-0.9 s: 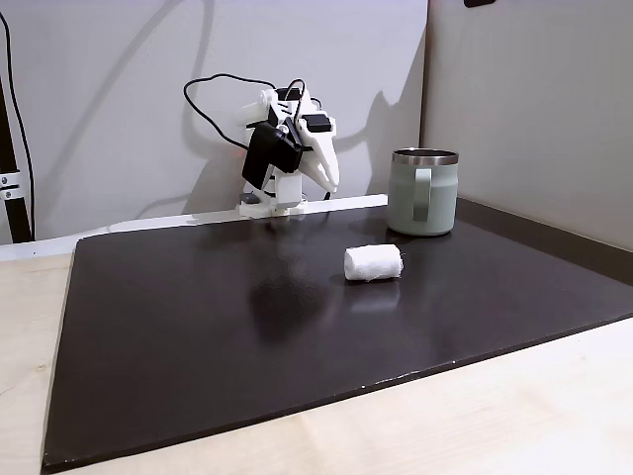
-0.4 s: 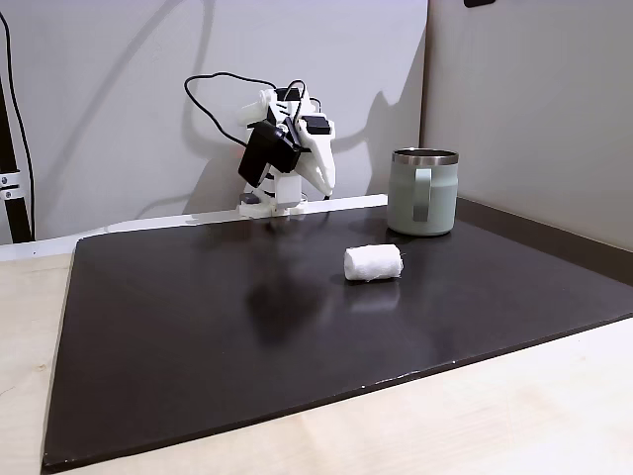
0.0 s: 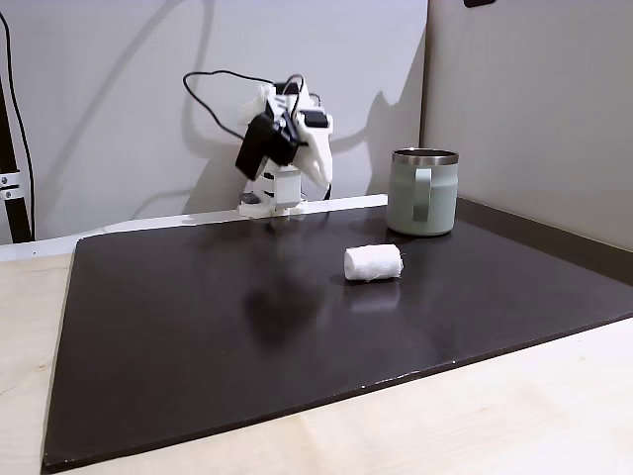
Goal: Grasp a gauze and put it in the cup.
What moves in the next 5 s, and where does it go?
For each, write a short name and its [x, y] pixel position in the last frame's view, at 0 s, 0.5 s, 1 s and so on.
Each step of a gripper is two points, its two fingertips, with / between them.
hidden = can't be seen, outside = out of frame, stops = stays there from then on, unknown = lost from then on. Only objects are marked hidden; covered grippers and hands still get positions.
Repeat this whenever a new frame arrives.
white gauze roll: [373, 262] [373, 262] [373, 262] [373, 262] [372, 259] [371, 257] [368, 232] [377, 136] [406, 96] [412, 113] [417, 122]
white robot gripper: [325, 189]/[329, 186] [345, 134]/[352, 123] [355, 165]/[375, 147] [351, 221]/[371, 219] [356, 237]/[370, 239] [360, 253]/[370, 260] [361, 240]/[367, 249] [368, 146]/[378, 151] [395, 110]/[411, 111] [400, 127]/[423, 125] [407, 137]/[430, 132]

